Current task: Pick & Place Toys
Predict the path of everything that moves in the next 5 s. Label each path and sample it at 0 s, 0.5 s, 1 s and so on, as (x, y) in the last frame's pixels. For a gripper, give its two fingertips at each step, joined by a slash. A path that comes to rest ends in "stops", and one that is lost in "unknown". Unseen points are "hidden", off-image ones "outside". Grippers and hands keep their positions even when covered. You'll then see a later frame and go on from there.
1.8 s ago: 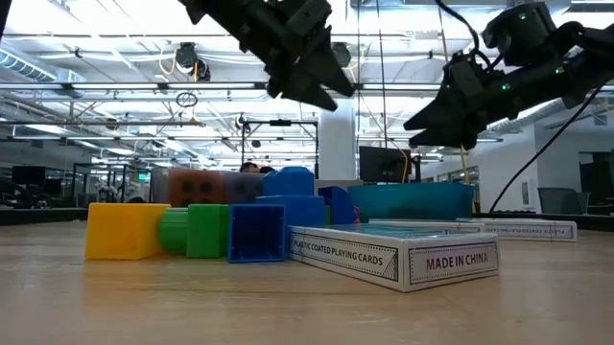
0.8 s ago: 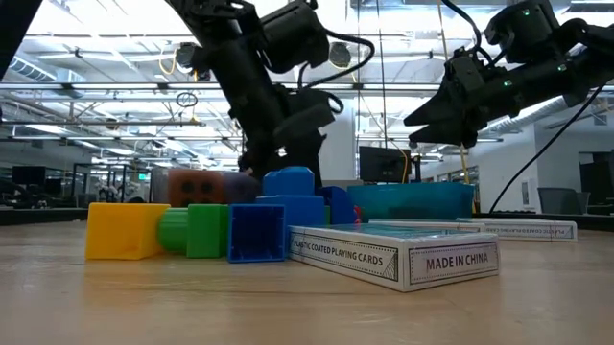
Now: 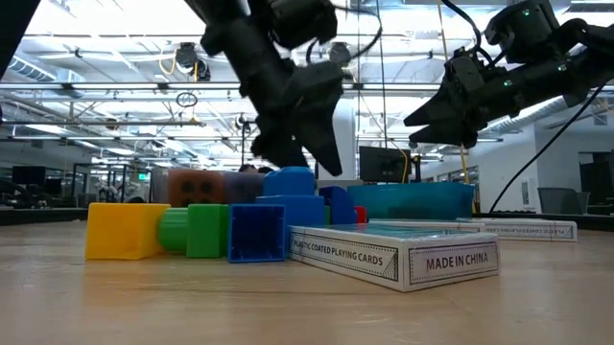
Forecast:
light blue toy block: hidden hidden hidden hidden (318, 180) (369, 123) (392, 94) (393, 90) (394, 88) (400, 110) (410, 147)
robot's left gripper: (317, 187)/(338, 173) (321, 199)/(339, 197) (311, 208)/(326, 216) (312, 210)/(319, 214) (326, 172)/(326, 173) (382, 114)/(383, 114) (399, 84)/(399, 83) (398, 85)/(398, 84) (398, 82)/(400, 80) (356, 42)/(366, 26) (308, 71)/(317, 52)
robot's right gripper: (408, 121)/(414, 135) (408, 121)/(414, 135) (408, 121)/(414, 135) (408, 121)/(414, 135) (408, 121)/(414, 135) (411, 115)/(411, 128) (416, 115)/(406, 126) (393, 94)/(382, 110) (386, 96)/(381, 103) (387, 114)/(384, 122) (401, 153)/(406, 155)

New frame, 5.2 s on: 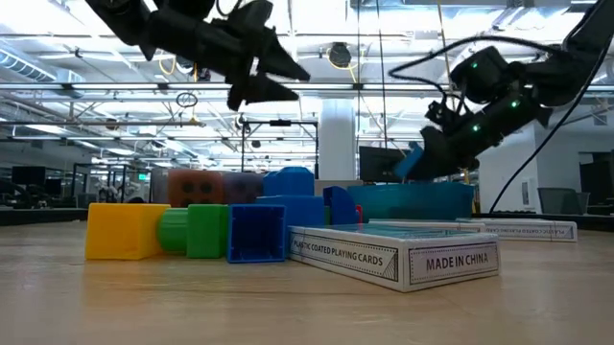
light blue toy block: (414, 165) (418, 183) (418, 191) stops
yellow toy block: (129, 231) (129, 231) (129, 231) (129, 231) (129, 231) (129, 231) (137, 229) (160, 226) (184, 222) (213, 200) (265, 114)
robot's left gripper: (300, 94)/(310, 75) (300, 94)/(309, 77) (300, 94)/(309, 77) (306, 86)/(312, 61) (199, 93)/(181, 56) (159, 179)/(116, 161) (144, 200)/(119, 203) (149, 234)/(122, 255) (174, 215)/(165, 226) (195, 209)/(194, 209) (251, 103)/(251, 103)
robot's right gripper: (412, 173)/(418, 174) (413, 182)/(423, 183) (401, 132)/(410, 141) (412, 83)/(405, 104) stops

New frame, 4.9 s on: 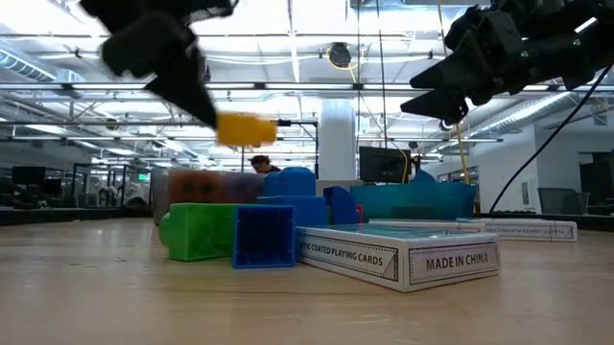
yellow toy block: (245, 130) (319, 71) (330, 78) (331, 77) (330, 74) (333, 68) (374, 87) (381, 167) (379, 180) hidden hidden
robot's left gripper: (228, 129)/(228, 129) (302, 77)/(302, 77) (313, 85)/(313, 85) (314, 83)/(314, 83) (314, 83)/(314, 83) (308, 72)/(314, 67) (250, 38)/(250, 21) (221, 85)/(224, 70) (221, 87)/(224, 71) (221, 90)/(226, 69) (251, 74)/(252, 39)
robot's right gripper: (413, 83)/(406, 105) (404, 76)/(392, 92) (356, 86)/(350, 102) (323, 75)/(323, 88) (324, 82)/(323, 87) (327, 79)/(326, 85) (370, 92)/(373, 95) (379, 168)/(385, 168) (375, 179)/(384, 179) (366, 110)/(374, 117) (392, 68)/(386, 85)

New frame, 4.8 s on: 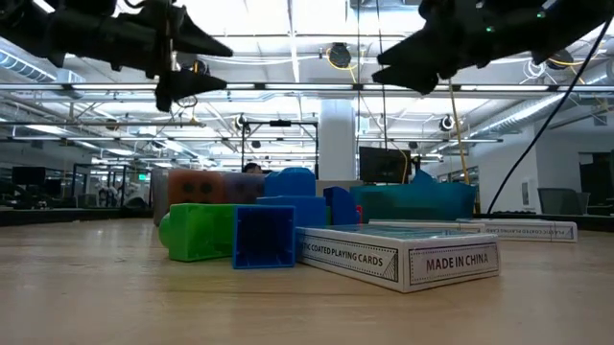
red toy block: (337, 213) (337, 213) (337, 213) (337, 213) (337, 212) (340, 206) (338, 203) (325, 159) (334, 117) (345, 102) (347, 103)
robot's left gripper: (229, 83)/(234, 54) (293, 103)/(295, 82) (313, 179)/(319, 175) (303, 224)/(305, 231) (323, 216)/(324, 222) (325, 216)/(326, 219) (324, 216)/(324, 216) (318, 175)/(319, 176) (330, 110)/(330, 111) (339, 115)/(339, 115) (341, 117)/(342, 117)
robot's right gripper: (380, 63)/(378, 78) (400, 82)/(393, 98) (400, 82)/(393, 98) (400, 83)/(394, 99) (401, 84)/(394, 100) (401, 85)/(394, 100) (401, 85)/(394, 100) (401, 86)/(395, 102) (391, 85)/(386, 100) (369, 128)/(365, 119) (345, 113)/(344, 110)

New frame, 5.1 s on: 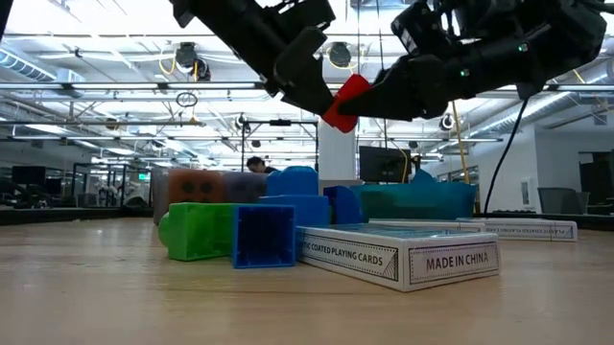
red toy block: (347, 103) (346, 103) (363, 93) (390, 122) (391, 168) (392, 189) stops
robot's left gripper: (342, 116)/(343, 116) (341, 117)/(344, 116) (318, 64)/(329, 55) (270, 57)/(275, 43) (255, 90)/(263, 76) (253, 94)/(263, 81) stops
robot's right gripper: (344, 110)/(344, 108) (343, 102)/(342, 103) (347, 98)/(347, 100) (386, 117)/(391, 118) (386, 168)/(392, 168) (382, 168)/(391, 167) (392, 108)/(398, 117) (403, 93)/(404, 105) stops

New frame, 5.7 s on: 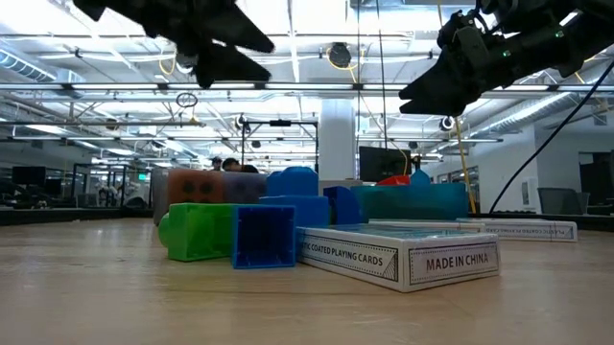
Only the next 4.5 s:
large blue toy block: (295, 204) (296, 204) (298, 204) (301, 195) (308, 152) (316, 117) (323, 105) (321, 107) stops
robot's left gripper: (272, 76)/(274, 49) (305, 146)/(287, 138) (302, 183)/(283, 180) (299, 183)/(290, 182) (300, 116)/(296, 111) (306, 97)/(310, 95) stops
robot's right gripper: (404, 94)/(405, 107) (404, 96)/(405, 108) (404, 96)/(406, 108) (404, 96)/(406, 108) (405, 98)/(406, 110) (403, 100)/(405, 112) (389, 107)/(389, 119) (380, 113)/(378, 121) (350, 110)/(351, 119) (330, 113)/(335, 116)

